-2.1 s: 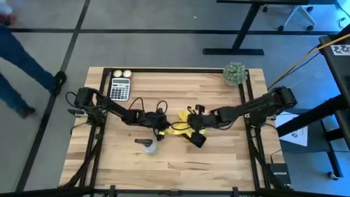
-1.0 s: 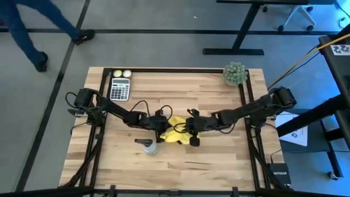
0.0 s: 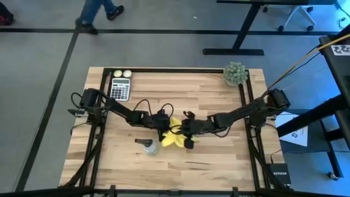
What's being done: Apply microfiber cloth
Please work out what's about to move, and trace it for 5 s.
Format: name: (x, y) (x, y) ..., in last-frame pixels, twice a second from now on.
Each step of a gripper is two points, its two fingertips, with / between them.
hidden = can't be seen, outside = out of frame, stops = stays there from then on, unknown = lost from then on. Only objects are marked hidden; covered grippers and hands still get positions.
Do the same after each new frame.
yellow microfiber cloth: (178, 134) (178, 140) (181, 138) (182, 138) (187, 138) (190, 137) (177, 133) (188, 138) (175, 132) (189, 142) (178, 141)
right gripper: (178, 133)/(178, 130) (179, 138)/(179, 135) (181, 136)/(181, 133) (182, 135)/(182, 131) (187, 136)/(187, 132) (190, 136)/(190, 133) (178, 133)/(178, 130) (188, 137)/(188, 134) (176, 133)/(176, 130) (184, 137)/(184, 134) (178, 139)/(178, 136)

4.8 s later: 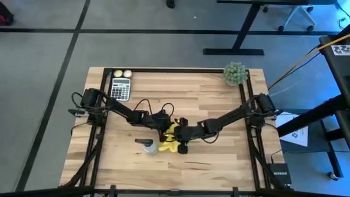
yellow microfiber cloth: (172, 138) (187, 146) (176, 130) (189, 131) (181, 128) (192, 129) (179, 127) (186, 130) (175, 132) (187, 136) (181, 131)
right gripper: (172, 137)/(172, 134) (185, 143)/(185, 140) (176, 131)/(176, 128) (188, 132)/(188, 129) (181, 131)/(181, 127) (191, 132)/(191, 129) (180, 130)/(180, 127) (186, 132)/(186, 129) (176, 133)/(176, 130) (189, 136)/(189, 133) (183, 132)/(183, 129)

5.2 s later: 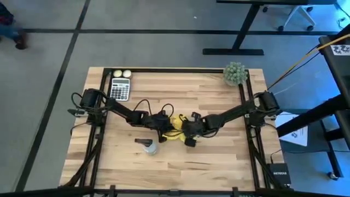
yellow microfiber cloth: (178, 129) (191, 123) (179, 123) (179, 124) (179, 126) (178, 128) (176, 126) (195, 117) (211, 110) (215, 111) (218, 114)
black smartphone: hidden (179, 130) (179, 130) hidden hidden hidden hidden (179, 123) (179, 124) (178, 125) (177, 126)
small spray bottle: (148, 146) (148, 146) (148, 146) (148, 146) (148, 146) (148, 146) (148, 146) (148, 146) (148, 146) (147, 149) (145, 152)
left gripper: (172, 135)/(174, 123) (172, 135)/(174, 123) (172, 135)/(174, 123) (172, 135)/(174, 123) (172, 135)/(174, 123) (172, 135)/(174, 123) (172, 135)/(174, 123) (173, 133)/(172, 124) (173, 134)/(170, 125) (170, 135)/(168, 125) (168, 137)/(167, 126)
right gripper: (180, 130)/(180, 127) (188, 126)/(188, 122) (179, 127)/(179, 124) (180, 129)/(180, 125) (182, 130)/(182, 127) (180, 131)/(180, 128) (176, 127)/(176, 123) (192, 121)/(192, 118) (205, 114)/(205, 111) (202, 114)/(201, 109) (196, 117)/(192, 108)

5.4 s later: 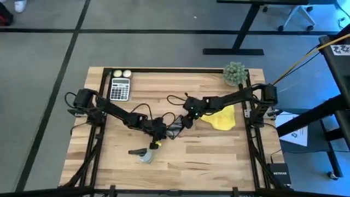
black smartphone: (176, 127) (176, 127) (176, 126) (177, 126) (174, 121) (170, 117) (167, 115) (168, 115) (172, 116) (173, 118) (173, 121)
left gripper: (166, 138)/(166, 127) (167, 138)/(167, 127) (168, 137)/(167, 127) (169, 136)/(168, 127) (169, 131)/(168, 122) (169, 131)/(167, 122) (165, 127)/(163, 120) (164, 121)/(163, 114) (169, 122)/(165, 113) (169, 124)/(167, 114) (170, 125)/(168, 115)
right gripper: (191, 118)/(186, 108) (189, 119)/(185, 108) (187, 119)/(183, 109) (186, 120)/(181, 111) (181, 121)/(178, 112) (177, 118)/(177, 110) (178, 117)/(178, 107) (179, 116)/(179, 106) (178, 117)/(178, 108) stops

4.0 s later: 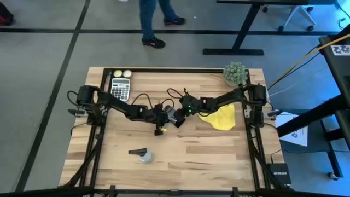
black smartphone: (172, 116) (173, 118) (173, 121) (173, 121) (175, 116) (175, 110) (176, 112) stops
left gripper: (169, 122)/(166, 113) (170, 124)/(167, 114) (170, 125)/(168, 115) (170, 125)/(168, 115) (169, 122)/(167, 113) (167, 115)/(166, 109) (166, 111)/(166, 106) (166, 111)/(166, 106) (161, 110)/(161, 104) (161, 111)/(161, 104) (166, 115)/(165, 107)
right gripper: (178, 117)/(178, 108) (178, 118)/(178, 109) (178, 119)/(178, 109) (178, 121)/(176, 111) (178, 116)/(177, 109) (177, 112)/(177, 107) (175, 113)/(175, 109) (176, 113)/(176, 109) (182, 113)/(181, 108) (188, 113)/(187, 105) (192, 113)/(190, 103)

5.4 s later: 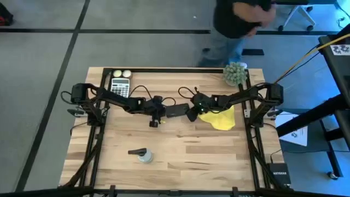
black smartphone: (177, 111) (177, 111) (178, 111) (176, 111) (178, 111) (180, 110) (180, 110) (183, 109) (185, 109) (184, 104) (182, 106)
left gripper: (166, 116)/(165, 107) (166, 117)/(165, 106) (167, 116)/(166, 106) (165, 112)/(164, 103) (165, 110)/(164, 101) (168, 116)/(167, 106) (169, 114)/(168, 104) (175, 113)/(175, 104) (180, 113)/(179, 105) (173, 111)/(173, 103) (171, 110)/(170, 101)

